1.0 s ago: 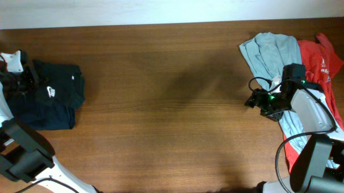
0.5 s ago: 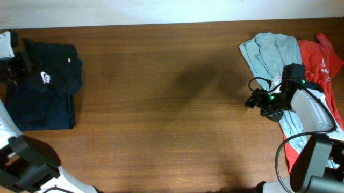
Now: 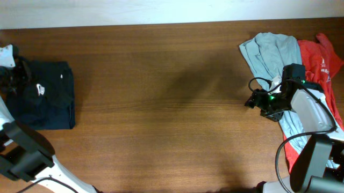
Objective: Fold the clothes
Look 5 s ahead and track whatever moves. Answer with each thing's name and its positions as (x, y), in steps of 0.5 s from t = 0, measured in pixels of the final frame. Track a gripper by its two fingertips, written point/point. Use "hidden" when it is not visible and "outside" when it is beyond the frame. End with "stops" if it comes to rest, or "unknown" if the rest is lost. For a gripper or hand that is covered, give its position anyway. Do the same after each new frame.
folded black garment with white logo: (47, 85) (42, 96) (43, 96) (46, 96) (49, 96) stops
robot's left gripper: (36, 79)/(38, 78) (11, 99)/(21, 92) (27, 89)/(27, 89) (67, 94)/(67, 94) (56, 70)/(62, 68) (78, 53)/(109, 60) (89, 56)/(120, 65) stops
robot's right gripper: (246, 105)/(261, 113) (246, 105)/(261, 114) (246, 105)/(261, 114) (245, 105)/(260, 115) (244, 105)/(257, 113) (247, 80)/(269, 81) (247, 80)/(270, 81) (248, 82)/(272, 83) (234, 99)/(261, 90) (227, 126)/(253, 117) (227, 126)/(254, 117)

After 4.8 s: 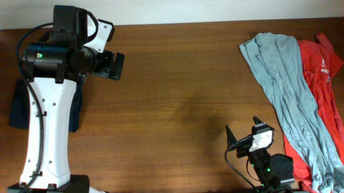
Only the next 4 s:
robot's left gripper: (89, 57)/(120, 66) (89, 57)/(120, 66) (87, 55)/(118, 64) (87, 72)/(119, 82) (90, 119)/(120, 125) (93, 121)/(123, 126) stops

